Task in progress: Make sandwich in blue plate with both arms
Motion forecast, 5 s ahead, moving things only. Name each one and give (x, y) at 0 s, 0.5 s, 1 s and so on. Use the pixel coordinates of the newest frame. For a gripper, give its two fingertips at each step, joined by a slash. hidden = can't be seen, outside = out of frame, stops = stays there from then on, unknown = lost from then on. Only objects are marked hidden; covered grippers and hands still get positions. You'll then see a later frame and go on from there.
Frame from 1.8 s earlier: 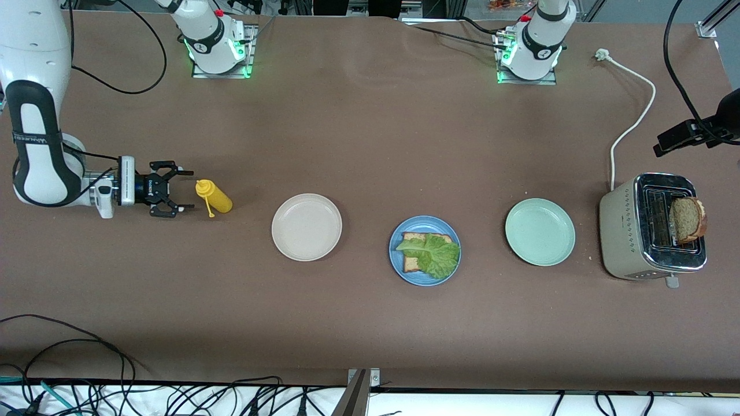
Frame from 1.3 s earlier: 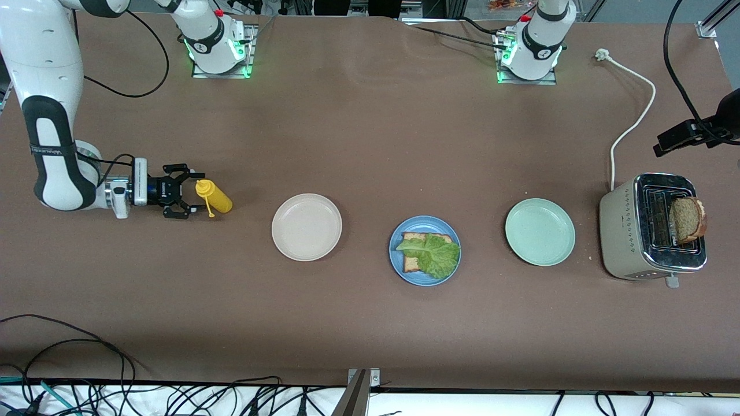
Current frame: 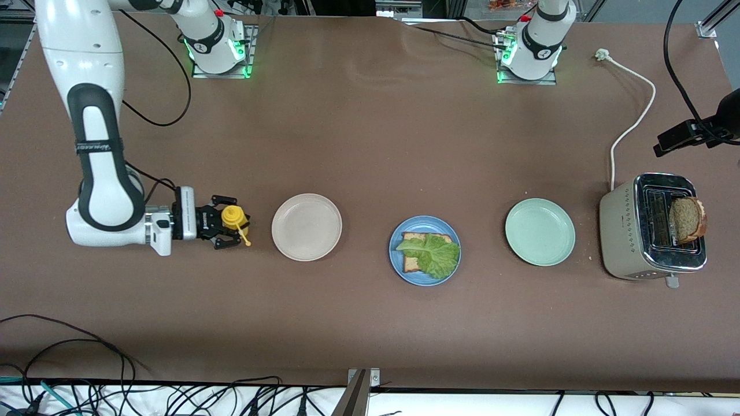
yellow mustard bottle: (235, 218) (279, 228) (328, 229) (341, 226) (353, 223) (357, 224) (358, 228) (356, 231) (354, 230) (337, 220) (282, 223)
robot's right gripper: (252, 222)/(252, 215) (293, 235)/(293, 231) (332, 240)/(333, 236) (357, 231)/(358, 227) (354, 234)/(355, 231) (362, 234)/(363, 231) (356, 237)/(357, 234) (352, 242)/(352, 239) (350, 242)/(350, 239) (335, 231)/(336, 227) (274, 231)/(275, 226)

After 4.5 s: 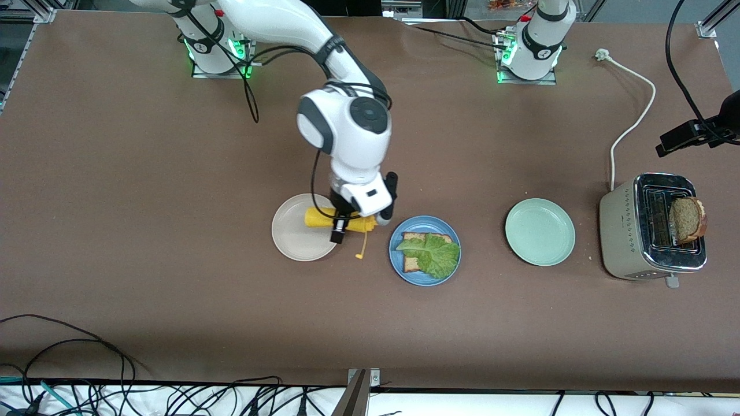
yellow mustard bottle: (339, 220) (284, 223) (242, 215) (201, 206) (196, 198) (200, 193) (205, 194) stops
robot's left gripper: (660, 151)/(707, 143) (660, 151)/(707, 143) (660, 152)/(707, 143) (660, 152)/(707, 143) (660, 152)/(707, 143) (660, 163)/(708, 153) (659, 179)/(705, 172) (680, 195)/(726, 191) (696, 208)/(738, 207) (692, 212)/(733, 212) (688, 214)/(723, 214)
robot's right gripper: (336, 232)/(337, 228) (276, 231)/(277, 226) (230, 221)/(230, 216) (213, 208)/(212, 203) (216, 197)/(215, 193) (219, 190)/(218, 186) (224, 190)/(223, 187) (226, 193)/(223, 185) (225, 201)/(218, 179) (210, 203)/(203, 176) (189, 202)/(179, 174)

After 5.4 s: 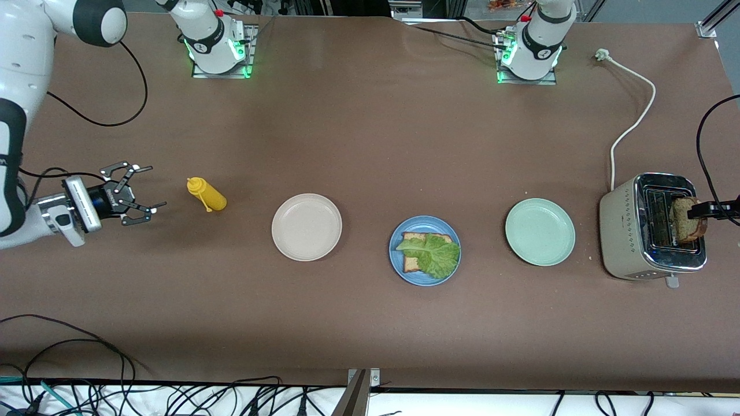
toasted bread slice: (684, 220) (688, 220) (688, 220) (696, 218) (705, 204) (702, 196) (645, 200) (546, 202) (466, 215) (434, 230) (428, 237)
robot's left gripper: (691, 215)/(718, 215) (698, 216)/(707, 216) (700, 216)/(703, 216) (714, 212)/(718, 212) outside (737, 184)/outside (663, 192)/(667, 192) (568, 192)/(570, 193) (485, 207)/(487, 208) (446, 227)/(448, 227) (444, 232)/(446, 232)
robot's right gripper: (167, 200)/(154, 168) (162, 188)/(150, 152) (141, 171)/(143, 136) (108, 186)/(135, 159) (108, 202)/(144, 184) (120, 192)/(158, 179) (103, 171)/(146, 161) (103, 167)/(148, 159) (98, 167)/(144, 160) (100, 170)/(144, 163) (93, 173)/(139, 166)

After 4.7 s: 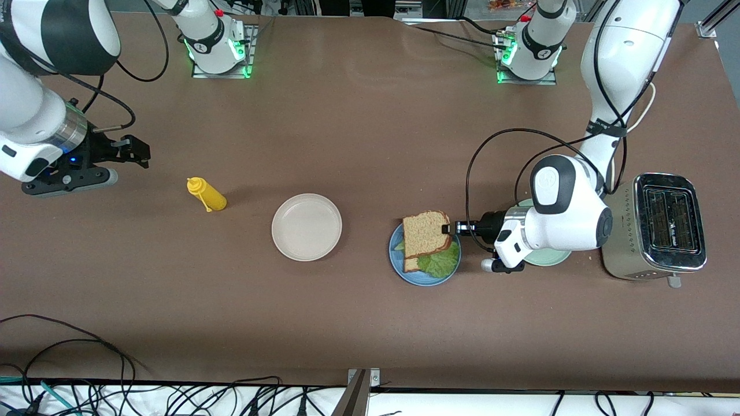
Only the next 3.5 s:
robot's left gripper: (443, 229)/(445, 229) (447, 235)/(450, 235) (453, 243)/(468, 244) (459, 248)/(475, 249) (493, 244)/(516, 248) (540, 223)/(569, 232) (575, 171)/(615, 179) (606, 140)/(653, 145)
robot's right gripper: (99, 172)/(144, 164) (91, 173)/(138, 166) (85, 173)/(132, 168) (87, 176)/(133, 172) (77, 176)/(123, 174) (59, 175)/(105, 175) stops

